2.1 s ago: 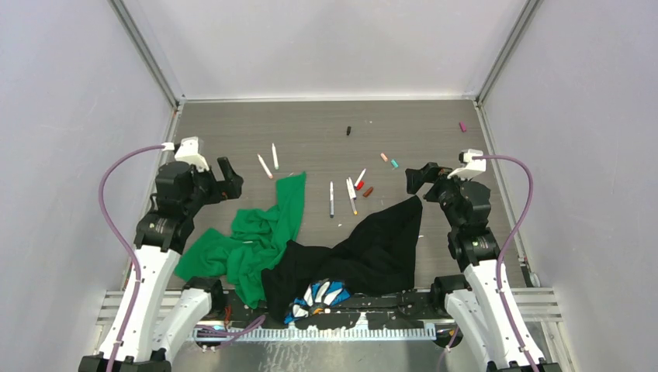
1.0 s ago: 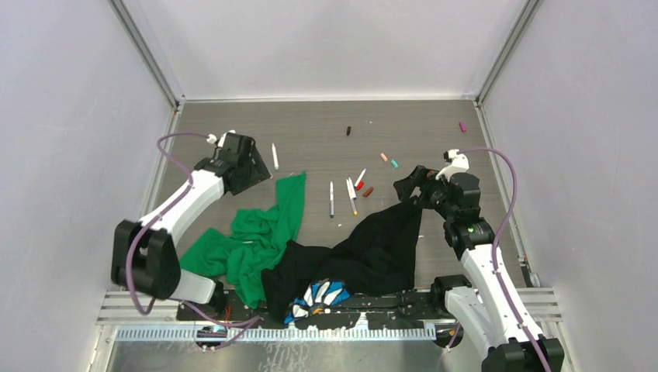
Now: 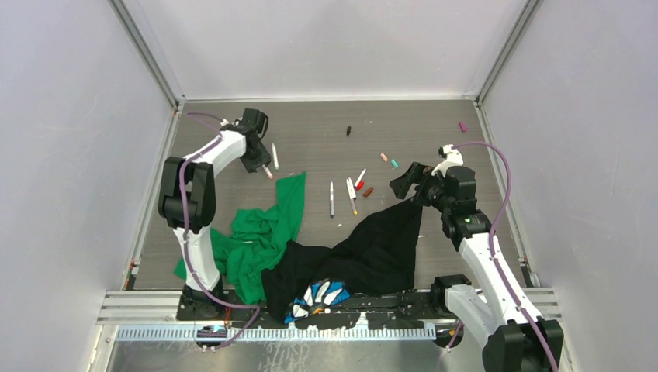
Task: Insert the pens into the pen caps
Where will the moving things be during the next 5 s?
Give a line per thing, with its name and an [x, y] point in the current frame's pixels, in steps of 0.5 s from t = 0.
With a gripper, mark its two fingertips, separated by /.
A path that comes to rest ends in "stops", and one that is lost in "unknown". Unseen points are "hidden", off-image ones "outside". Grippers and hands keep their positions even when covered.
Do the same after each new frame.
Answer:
white pen with orange tip: [265, 168] [268, 165] [267, 166] [263, 171] [258, 176] [279, 182] [314, 198] stops
robot's left gripper: [257, 170]/[265, 166] [259, 173]/[267, 169] [259, 168]/[268, 163] [262, 168]/[271, 164] [260, 173]/[261, 173] [290, 173]/[290, 173] [319, 202]/[319, 203] stops
robot's right gripper: [392, 182]/[417, 187] [391, 181]/[415, 186] [390, 182]/[414, 186] [390, 182]/[414, 186] [389, 181]/[412, 186] [353, 186]/[374, 186] [325, 181]/[339, 182] [322, 183]/[331, 184] [321, 188]/[325, 188] [321, 185]/[323, 185] [321, 181]/[323, 181]

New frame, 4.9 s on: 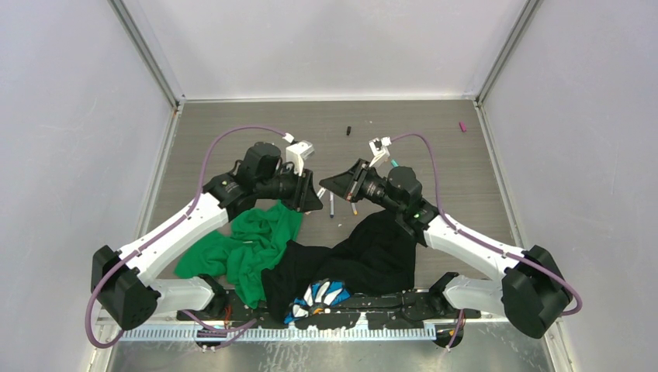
white pen with orange tip: [318, 198] [319, 198] [280, 162] [275, 160] [274, 161] [273, 161] [273, 161] [268, 161] [281, 164] [304, 182] [305, 186]
orange pen cap: hidden hidden hidden hidden [383, 157] [383, 157] [383, 157] [383, 159] [368, 153] [333, 161] [324, 158]
robot's left gripper: [317, 202]/[322, 205] [320, 204]/[322, 205] [281, 176]/[284, 177] [275, 174]/[278, 175] [275, 175]/[278, 176] [275, 175]/[278, 176] [275, 176]/[278, 177] [271, 174]/[274, 175] [288, 177]/[290, 178] [311, 193]/[312, 195] [311, 196]/[312, 197]
robot's right gripper: [321, 181]/[323, 181] [322, 182]/[324, 182] [346, 155]/[365, 156] [376, 165]/[390, 164] [381, 159]/[392, 156] [381, 158]/[389, 155] [382, 158]/[388, 156] [383, 157]/[385, 156] [371, 152]/[373, 152] [334, 161]/[334, 160] [325, 157]/[325, 156]

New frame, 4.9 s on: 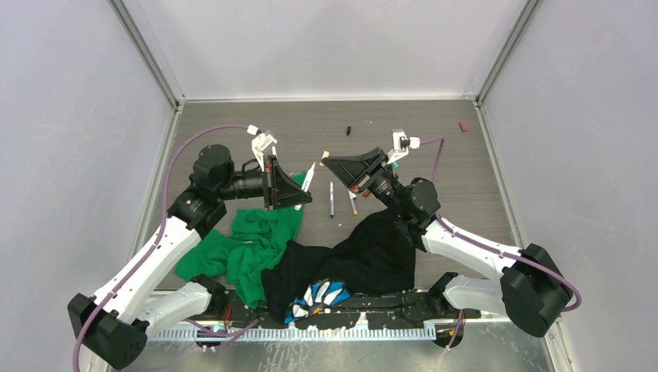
white pen with orange tip: [305, 186] [305, 186] [305, 185] [305, 184] [303, 186] [299, 191] [296, 196] [296, 187] [296, 187] [299, 192] [300, 192]
orange pen cap: [324, 158] [321, 156] [319, 155] [315, 157] [311, 161] [305, 169] [302, 173] [301, 165] [301, 166] [305, 172] [306, 173]
robot's left gripper: [311, 196]/[312, 197] [311, 195]/[312, 197] [311, 195]/[312, 197] [311, 194]/[312, 196] [309, 193]/[311, 195] [303, 198]/[305, 199] [301, 205]/[303, 207] [301, 194]/[302, 196] [301, 194]/[303, 196] [305, 200]/[306, 202] [305, 201]/[306, 203]
robot's right gripper: [325, 157]/[325, 156] [322, 155]/[322, 154] [320, 154]/[320, 153] [317, 154]/[317, 153] [312, 161]/[312, 161] [304, 169]/[305, 168] [303, 177]/[304, 176] [302, 197]/[316, 186] [311, 161]/[323, 146] [304, 162]/[311, 155] [300, 166]/[303, 162]

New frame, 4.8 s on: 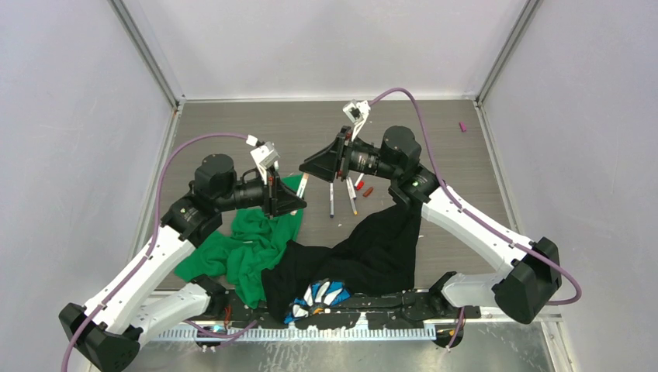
white pen with orange tip: [299, 192] [300, 193] [298, 200] [296, 209] [293, 219] [291, 222] [290, 223] [295, 235] [359, 204] [432, 197] [446, 208]
orange pen cap: [305, 173] [306, 174] [303, 180] [301, 190] [299, 199] [296, 202] [295, 204] [299, 215] hidden [450, 187] [447, 191]
robot's left gripper: [305, 200]/[306, 202] [305, 201]/[306, 203] [303, 206]/[304, 208] [300, 215]/[302, 217] [299, 224]/[300, 226] [296, 227]/[297, 229] [295, 229]/[296, 231] [294, 225]/[297, 228] [284, 185]/[300, 207] [238, 165]/[268, 170] [238, 166]/[268, 170]
robot's right gripper: [300, 165]/[305, 160] [300, 167]/[302, 164] [296, 174]/[297, 171] [293, 185]/[295, 182] [292, 195]/[293, 193] [288, 199]/[289, 197] [287, 202]/[289, 200] [290, 200]/[292, 198] [343, 170]/[348, 169] [443, 173]/[448, 174] [447, 192]/[451, 192]

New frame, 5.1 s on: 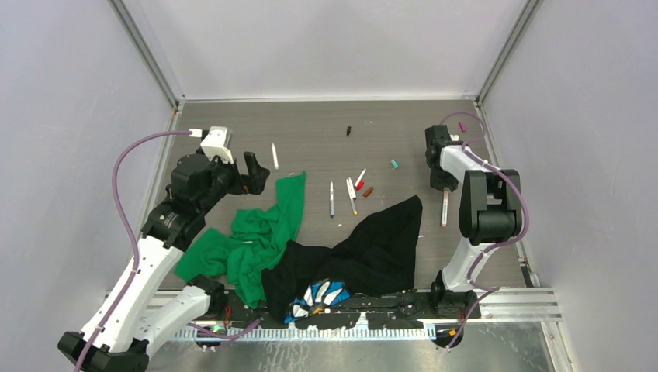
white pen with pale tip: [275, 156] [275, 156] hidden [275, 156] [275, 156] [273, 156] [279, 159] [309, 170] [324, 196] stops
robot's left gripper: [238, 166]/[268, 170] [233, 165]/[264, 167] [259, 165]/[286, 161] [271, 164]/[284, 160] [272, 161]/[279, 159] [271, 163]/[276, 162] [274, 168]/[275, 167] [311, 178]/[311, 179] [321, 207]/[322, 207] [321, 206]/[322, 207] [316, 201]/[326, 211]
robot's right gripper: [445, 190]/[454, 190] [436, 175]/[456, 180] [408, 162]/[425, 169] [395, 168]/[409, 174] [393, 169]/[407, 174] [392, 169]/[406, 175] [388, 171]/[401, 176] [339, 176]/[348, 176] [327, 177]/[334, 171] [322, 184]/[326, 181] [321, 181]/[322, 180]

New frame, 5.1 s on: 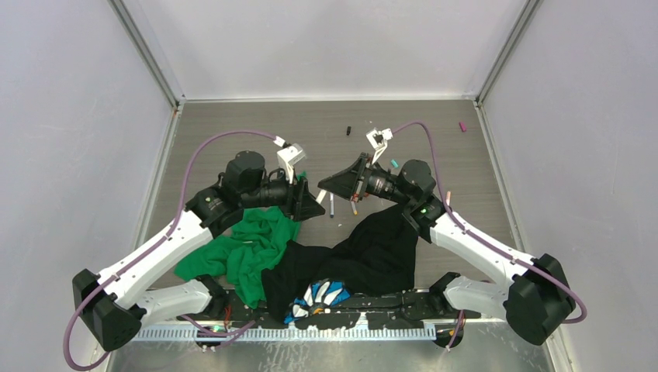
white pen with pale tip: [320, 197] [305, 183] [282, 164] [275, 163] stops
robot's left gripper: [317, 202]/[325, 209] [320, 205]/[321, 206] [280, 177]/[282, 177] [277, 176]/[279, 177] [279, 177]/[280, 178] [279, 177]/[280, 178] [278, 178]/[280, 178] [278, 178]/[280, 179] [278, 178]/[280, 179] [278, 178]/[280, 179] [270, 174]/[272, 175]
robot's right gripper: [319, 182]/[320, 181] [318, 182]/[320, 180] [357, 153]/[373, 153] [377, 168]/[397, 172] [372, 161]/[393, 166] [376, 162]/[397, 168] [378, 157]/[399, 163] [384, 158]/[398, 161] [389, 158]/[397, 159] stops

